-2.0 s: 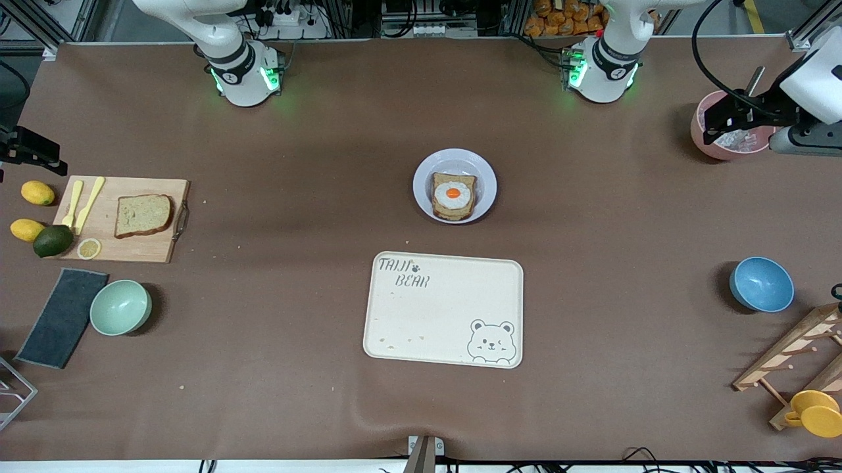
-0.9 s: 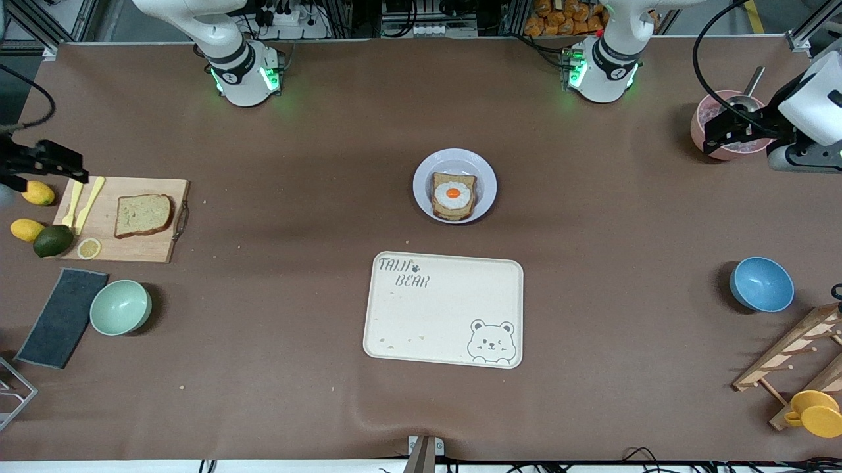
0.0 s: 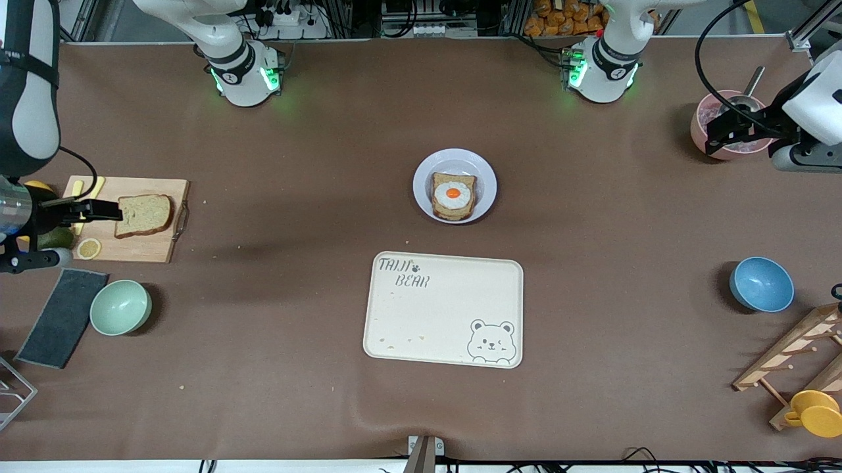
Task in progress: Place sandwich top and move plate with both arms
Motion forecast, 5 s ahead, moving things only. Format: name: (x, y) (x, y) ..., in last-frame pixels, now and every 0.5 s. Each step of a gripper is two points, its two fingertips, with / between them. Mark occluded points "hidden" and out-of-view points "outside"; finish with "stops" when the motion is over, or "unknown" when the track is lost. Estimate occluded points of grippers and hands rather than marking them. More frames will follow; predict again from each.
plain bread slice: (143, 215) (143, 215) (143, 215) (143, 215) (143, 215) (145, 215) (149, 213) (153, 211) (176, 209) (245, 207) (313, 204)
robot's right gripper: (70, 221)/(118, 215) (65, 219)/(106, 210) (67, 219)/(102, 210) (100, 217)/(122, 210) (109, 223)/(127, 215) (116, 225)/(132, 218) (121, 223)/(128, 220) (126, 222)/(128, 220) (133, 217)/(135, 215) (180, 227)/(182, 226) (267, 222)/(269, 222)

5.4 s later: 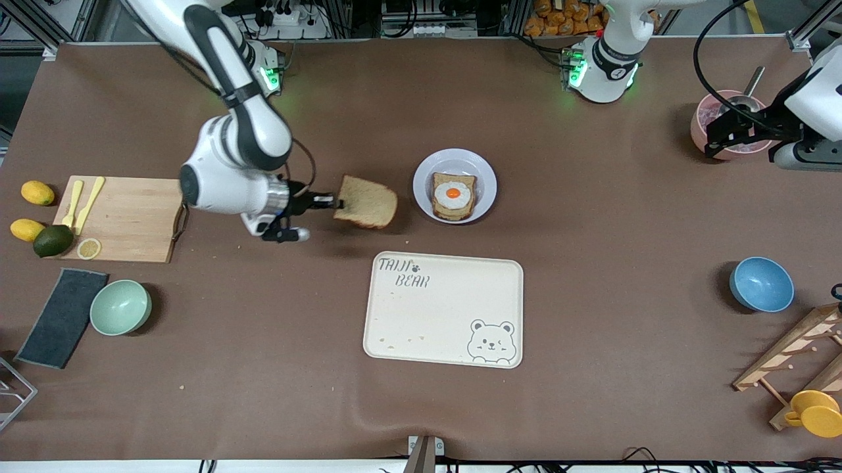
plain bread slice: (366, 202) (403, 188) (436, 176) (446, 179) (445, 188) stops
robot's left gripper: (709, 153)/(767, 157) (706, 154)/(764, 157) (673, 169)/(723, 175) (618, 196)/(657, 200) (592, 200)/(626, 206) (570, 204)/(599, 211) (560, 194)/(582, 205) (546, 189)/(564, 204) (516, 177)/(531, 194) (492, 181)/(506, 196) (479, 178)/(493, 192)
robot's right gripper: (339, 204)/(341, 204) (386, 185)/(389, 185) (411, 174)/(414, 174) (423, 177)/(426, 177) (410, 184)/(430, 187) (384, 190)/(412, 194) (312, 200)/(341, 206) (212, 230)/(241, 231) (100, 225)/(137, 219) (53, 186)/(97, 178) (53, 176)/(99, 173)

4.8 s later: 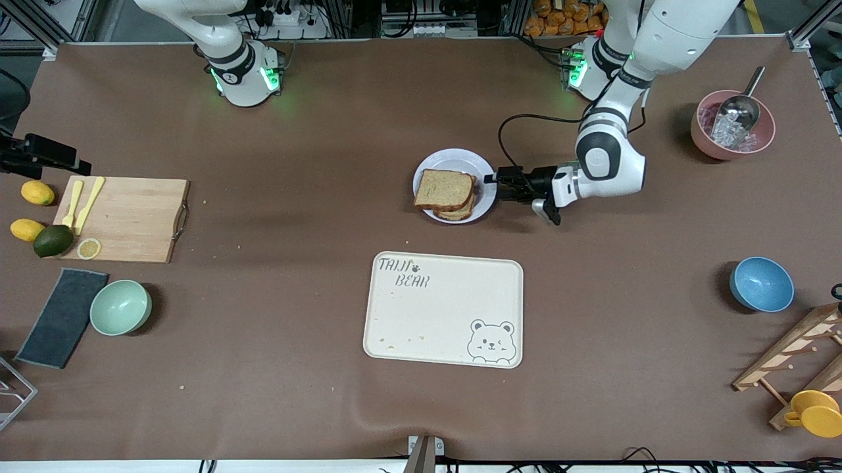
plain bread slice: (445, 191) (445, 191) (445, 191) (447, 180) (450, 181) (461, 206) (474, 234) (478, 264) (453, 297) (441, 306) (440, 306)
white round plate: (455, 185) (455, 185) (455, 185) (454, 184) (456, 187) (468, 210) (482, 237) (486, 264) (462, 294) (450, 304) (449, 304)
bread slice with egg: (453, 197) (453, 197) (453, 197) (453, 195) (455, 199) (468, 224) (484, 253) (491, 282) (470, 314) (458, 323) (456, 323)
fried egg: (453, 194) (453, 194) (453, 194) (453, 192) (455, 196) (468, 221) (484, 250) (491, 279) (468, 311) (456, 321) (455, 321)
robot's left gripper: (484, 180)/(497, 194) (479, 178)/(492, 191) (474, 178)/(484, 190) (478, 186)/(479, 188) (480, 188)/(481, 190) (491, 200)/(492, 201) (506, 223)/(507, 224) (518, 256)/(519, 257) (486, 281)/(487, 280) (474, 290)/(475, 289) (466, 290)/(469, 289)
robot's right gripper: (43, 174)/(89, 171) (64, 174)/(111, 171) stops

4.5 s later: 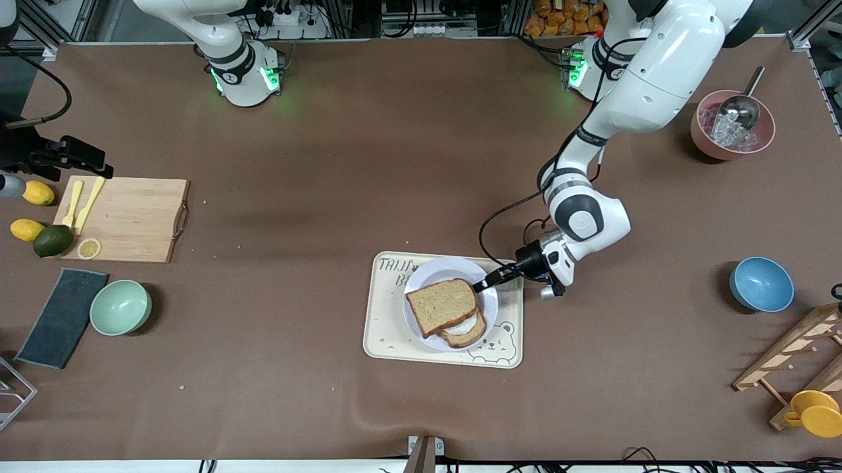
robot's left gripper: (475, 290)/(476, 289) (465, 289)/(468, 288) (472, 298)/(486, 295) (481, 302)/(498, 297) (509, 315)/(529, 313) (549, 327)/(573, 329) (576, 314)/(605, 321) (633, 281)/(672, 288) (661, 224)/(711, 232) (675, 184)/(729, 192) (696, 171)/(753, 177)

